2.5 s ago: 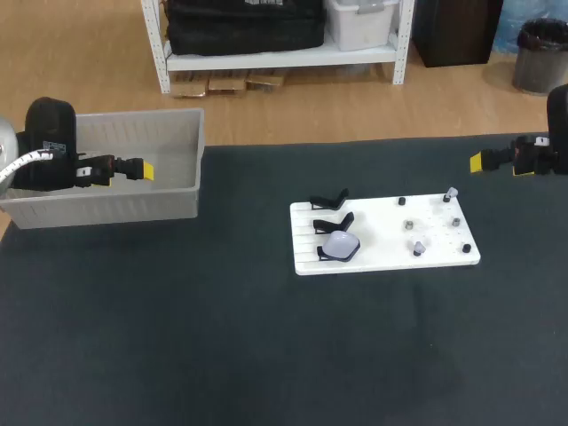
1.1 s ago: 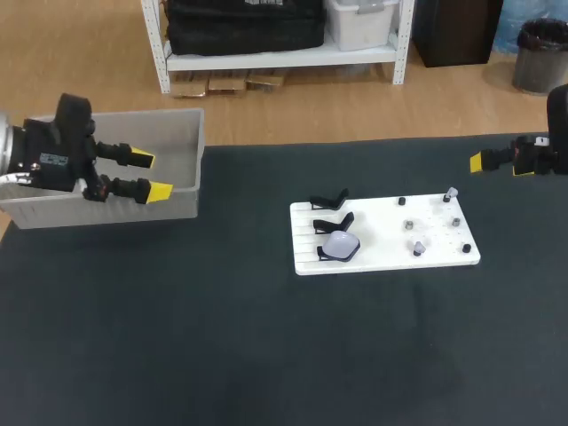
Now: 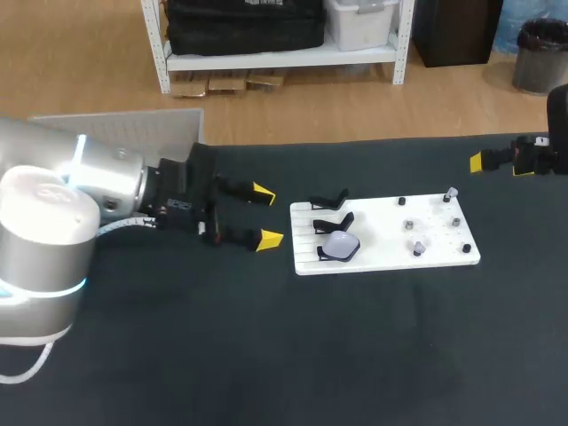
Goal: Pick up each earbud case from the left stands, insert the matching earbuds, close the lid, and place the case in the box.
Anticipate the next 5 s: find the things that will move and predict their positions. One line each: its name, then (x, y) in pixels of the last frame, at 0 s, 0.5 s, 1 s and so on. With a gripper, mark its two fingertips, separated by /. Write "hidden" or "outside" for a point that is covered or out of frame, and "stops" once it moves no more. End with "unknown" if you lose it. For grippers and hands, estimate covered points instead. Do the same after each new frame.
lavender earbud case: (341, 245) (341, 245) (341, 245) (341, 245) (341, 245) (341, 244) (339, 241) (338, 234) (338, 221) (341, 208) (360, 197)
robot's left gripper: (272, 200)/(279, 238) (274, 205)/(280, 243) (302, 222)/(310, 260) (314, 224)/(325, 255) (322, 229)/(332, 255) (330, 235)/(339, 258) (336, 238)/(344, 256) (339, 243)/(343, 252) (341, 232)/(344, 242) (345, 211)/(347, 222) (365, 200)/(367, 211)
robot's right gripper: (474, 169)/(514, 172) (474, 169)/(514, 172) (474, 169)/(514, 172) (474, 169)/(514, 172) (474, 169)/(514, 172) (474, 169)/(514, 172) (474, 169)/(514, 172) (474, 169)/(514, 172) (474, 169)/(514, 172) (465, 173)/(504, 176) (423, 191)/(465, 189)

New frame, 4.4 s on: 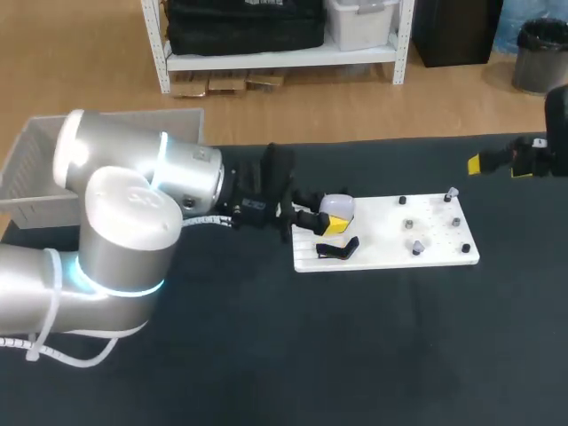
lavender earbud case: (337, 210) (356, 199) (375, 188) (380, 186) (381, 187) (376, 186) (370, 183) (373, 180) (372, 172) stops
robot's left gripper: (342, 213)/(344, 224) (360, 204)/(363, 215) (381, 189)/(383, 200) (389, 189)/(390, 201) (387, 195)/(388, 207) (384, 197)/(385, 208) (374, 189)/(374, 200) (376, 189)/(377, 201) (382, 176)/(383, 187) stops
robot's right gripper: (472, 171)/(511, 174) (430, 188)/(470, 187) (406, 200)/(449, 197) (396, 199)/(440, 196) (394, 194)/(438, 191) (402, 186)/(446, 183) (443, 195)/(488, 183) (456, 201)/(500, 180) (457, 202)/(502, 180) (443, 204)/(484, 179) (442, 197)/(469, 181)

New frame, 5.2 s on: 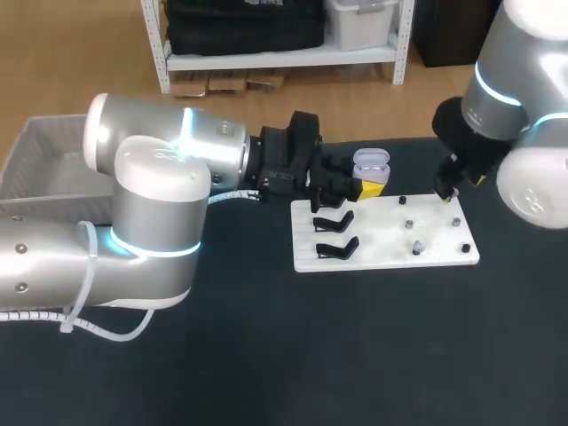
lavender earbud: (452, 193) (452, 193) hidden hidden hidden hidden hidden hidden (447, 171) (438, 167) (395, 148)
robot's right gripper: (445, 201)/(472, 185) (447, 205)/(468, 192) (447, 203)/(463, 194) (452, 200)/(459, 196) (456, 183)/(463, 180) (463, 176)/(471, 172) (473, 180)/(481, 174) (460, 186)/(471, 183) (445, 178)/(458, 178) (434, 174)/(446, 178) (394, 155)/(405, 159)

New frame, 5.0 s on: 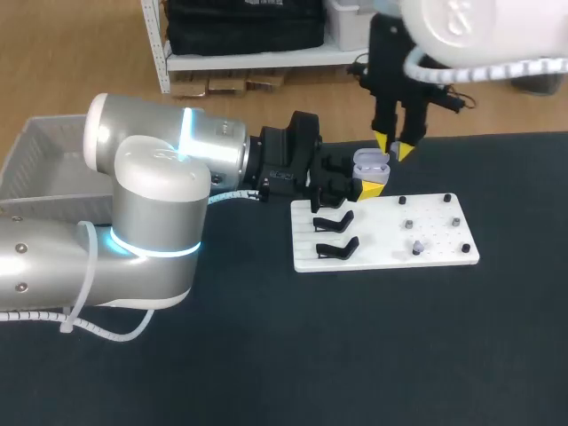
lavender earbud: (395, 148) (389, 153) (383, 157) (377, 162) (377, 162) stops
robot's right gripper: (394, 155)/(405, 159) (378, 159)/(387, 163) (377, 165)/(386, 169) (378, 165)/(387, 169) (378, 164)/(387, 169) (377, 171)/(386, 175) (370, 155)/(388, 164) (387, 162)/(417, 174) (393, 174)/(457, 201) (397, 177)/(458, 207) (419, 223)/(476, 247)

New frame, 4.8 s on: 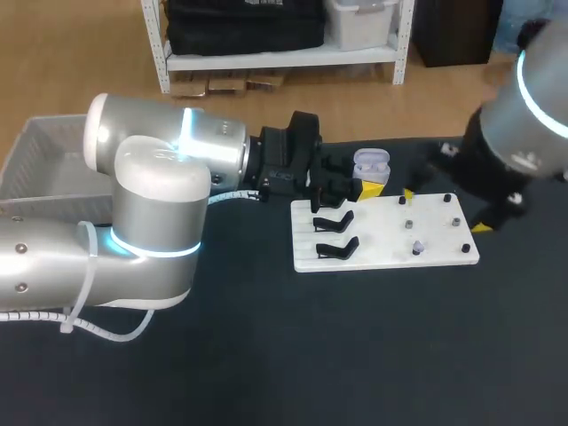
robot's right gripper: (414, 200)/(472, 227) (416, 245)/(471, 263) (413, 249)/(445, 257) (412, 249)/(437, 255) (410, 252)/(433, 257) (408, 255)/(425, 258) (409, 254)/(426, 258) (411, 254)/(430, 258) (415, 255)/(434, 259) (416, 256)/(427, 259) (416, 257)/(425, 259)

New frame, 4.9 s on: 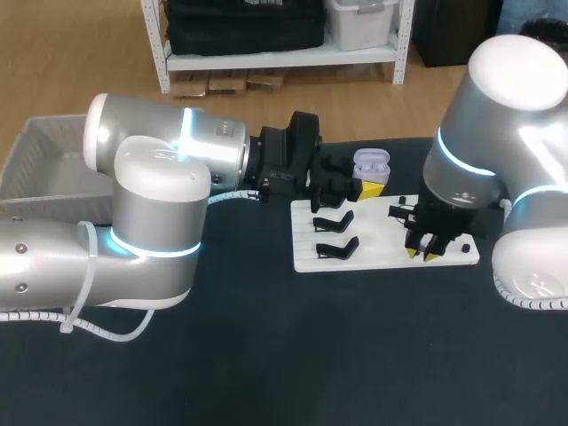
lavender earbud: (420, 248) (419, 245) (426, 224) (437, 192) (421, 166) (388, 159) (362, 160) (362, 161) (363, 163) stops
robot's right gripper: (416, 257)/(425, 259) (414, 254)/(423, 256) (424, 236)/(434, 237) (447, 204)/(456, 203) (430, 166)/(439, 162) (380, 160)/(388, 156) (367, 167)/(374, 163) (371, 169)/(378, 165) (372, 169)/(379, 164) (371, 172)/(378, 167) (370, 173)/(377, 168)

